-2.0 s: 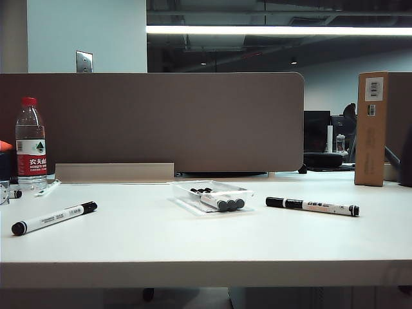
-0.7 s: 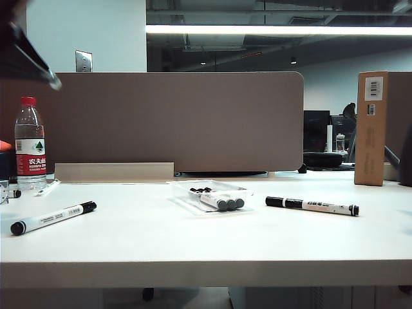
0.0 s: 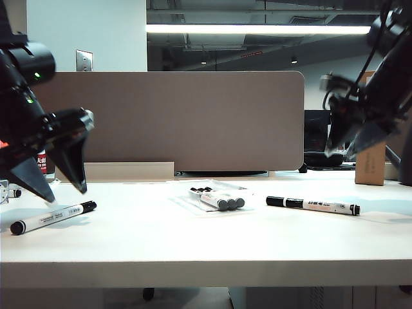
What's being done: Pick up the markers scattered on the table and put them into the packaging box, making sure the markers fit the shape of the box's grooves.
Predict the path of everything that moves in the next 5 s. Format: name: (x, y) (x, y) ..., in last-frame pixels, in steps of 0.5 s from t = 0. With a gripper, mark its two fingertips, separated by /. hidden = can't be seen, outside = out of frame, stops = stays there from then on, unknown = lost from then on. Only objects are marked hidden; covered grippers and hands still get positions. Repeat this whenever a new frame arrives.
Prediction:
white marker with black cap: (54, 218) (54, 218) (55, 217) (91, 212) (145, 161) (189, 147) (190, 158) (185, 169) (182, 175) (183, 179) (192, 192)
robot's left gripper: (50, 200)/(81, 192) (45, 216)/(75, 215) (62, 220)/(66, 219) (101, 214)/(104, 212) (148, 157)/(150, 154) (188, 139)/(189, 136) (179, 161)/(181, 158) (180, 172)/(183, 166) (176, 176)/(187, 162) (175, 177)/(190, 156) (180, 173)/(191, 158)
robot's right gripper: (327, 150)/(349, 154) (311, 191)/(331, 193) (306, 192)/(325, 194) (304, 185)/(324, 188) (304, 182)/(324, 186) (303, 181)/(324, 185) (303, 181)/(323, 185) (303, 181)/(323, 185) (303, 181)/(323, 184) (303, 181)/(323, 184) (299, 178)/(319, 183)

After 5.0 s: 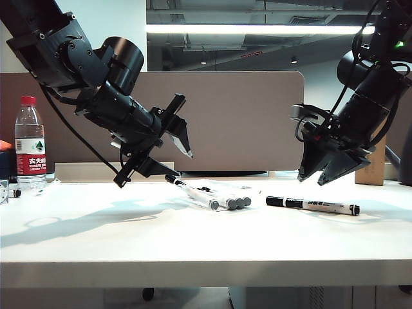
white marker with black cap and band: (312, 206) (312, 206) (313, 206) (322, 204) (312, 189) (224, 141) (214, 170) (207, 199) stops
robot's left gripper: (179, 173)/(191, 157) (179, 169)/(189, 153) (151, 160)/(160, 144) (133, 160)/(141, 144) (130, 160)/(139, 145) stops
robot's right gripper: (299, 178)/(319, 183) (308, 185)/(327, 187) (316, 204)/(333, 205) (327, 208)/(331, 208) (319, 188)/(323, 189) (224, 140)/(227, 141) (213, 165)/(216, 167) (205, 163)/(214, 168) (192, 172)/(199, 174) (184, 154)/(187, 155) (176, 161)/(177, 161)

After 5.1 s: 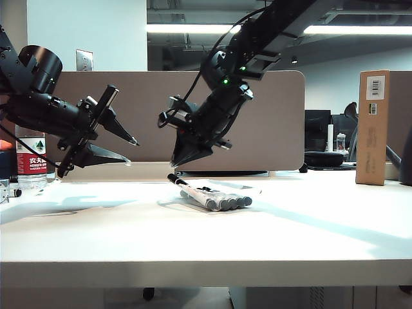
white marker with black cap: (192, 192) (197, 194) (198, 199) stops
robot's left gripper: (127, 160)/(137, 146) (126, 160)/(136, 146) (121, 160)/(130, 146) (145, 143)/(145, 143) (136, 75)/(137, 75) outside outside stops
robot's right gripper: (171, 162)/(172, 162) (173, 174)/(174, 174) (175, 157)/(176, 158) (219, 131)/(220, 131) (209, 44)/(210, 45) outside outside outside outside outside outside

